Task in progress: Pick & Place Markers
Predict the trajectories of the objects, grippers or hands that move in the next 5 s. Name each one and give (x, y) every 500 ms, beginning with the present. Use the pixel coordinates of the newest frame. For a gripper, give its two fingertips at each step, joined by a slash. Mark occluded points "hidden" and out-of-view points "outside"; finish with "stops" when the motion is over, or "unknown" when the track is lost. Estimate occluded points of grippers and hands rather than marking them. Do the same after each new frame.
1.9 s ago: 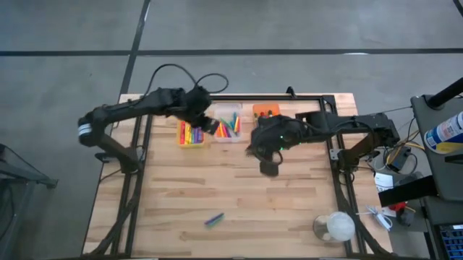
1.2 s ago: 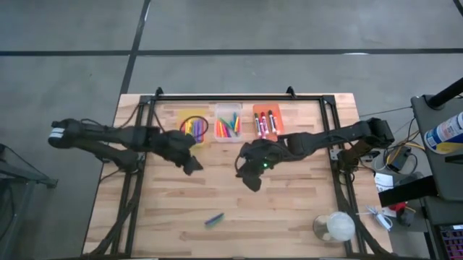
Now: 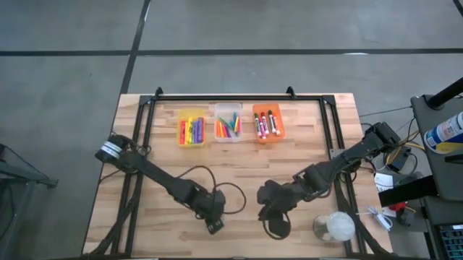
robot's left gripper: (217, 217)/(219, 221) (215, 215)/(217, 219) (214, 211)/(216, 216) (213, 210)/(215, 215) (214, 207)/(215, 209) (218, 185)/(219, 187) (227, 130)/(228, 131) (227, 114)/(229, 114) (229, 122)/(232, 122) (216, 155)/(219, 157) (192, 194)/(195, 197)
robot's right gripper: (259, 220)/(259, 217) (259, 220)/(259, 217) (257, 217)/(257, 214) (257, 217)/(257, 214) (256, 214)/(256, 211) (255, 213)/(256, 210) (253, 205)/(254, 202) (252, 204)/(253, 201) (253, 207)/(253, 204) (254, 208)/(254, 206) (238, 215)/(238, 212)

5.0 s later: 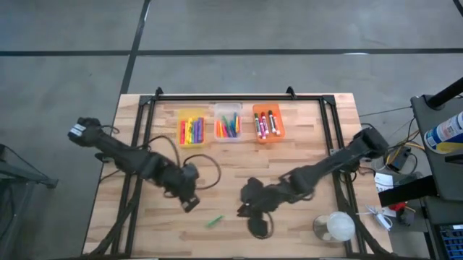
green marker: (214, 222) (214, 222) (214, 222) (214, 221) hidden hidden hidden (221, 128) stops
robot's left gripper: (192, 194)/(195, 197) (176, 201)/(178, 204) (175, 200)/(176, 204) (175, 200)/(176, 204) (175, 200)/(176, 204) (175, 200)/(176, 204) (176, 199)/(177, 202) (182, 189)/(184, 193) (193, 175)/(193, 175) (204, 153)/(204, 153) (194, 136)/(194, 136)
robot's right gripper: (238, 215)/(238, 212) (224, 226)/(223, 223) (222, 222)/(220, 216) (221, 220)/(219, 214) (219, 212)/(218, 211) (217, 173)/(217, 173) (227, 126)/(227, 126) (225, 131)/(230, 128) (222, 135)/(222, 135) (252, 153)/(252, 153) (292, 158)/(292, 158)

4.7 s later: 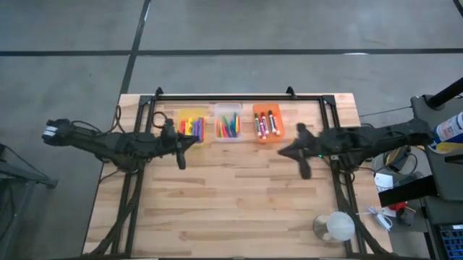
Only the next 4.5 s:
robot's left gripper: (198, 137)/(198, 137) (194, 140)/(194, 140) (189, 143)/(189, 143) (187, 142)/(187, 142) (188, 147)/(188, 147) stops
robot's right gripper: (275, 153)/(275, 153) (300, 164)/(300, 163) (296, 167)/(296, 167) stops

